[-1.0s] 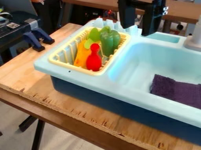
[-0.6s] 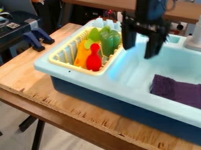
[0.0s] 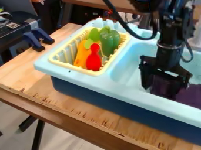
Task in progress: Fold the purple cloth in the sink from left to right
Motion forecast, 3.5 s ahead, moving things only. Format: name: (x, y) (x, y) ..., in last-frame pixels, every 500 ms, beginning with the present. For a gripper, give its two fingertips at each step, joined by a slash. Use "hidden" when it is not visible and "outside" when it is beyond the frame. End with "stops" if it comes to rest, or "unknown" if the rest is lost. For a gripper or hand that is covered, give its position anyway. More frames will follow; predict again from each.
purple cloth: (177, 93) (177, 93) (179, 91) (180, 89) (180, 87) stops
black robot gripper: (147, 89)/(170, 99) (148, 92)/(171, 101) (152, 90)/(175, 101) (152, 86)/(175, 95) (152, 81)/(174, 89) (146, 54)/(169, 59) (147, 15)/(170, 18) (147, 15)/(170, 18)

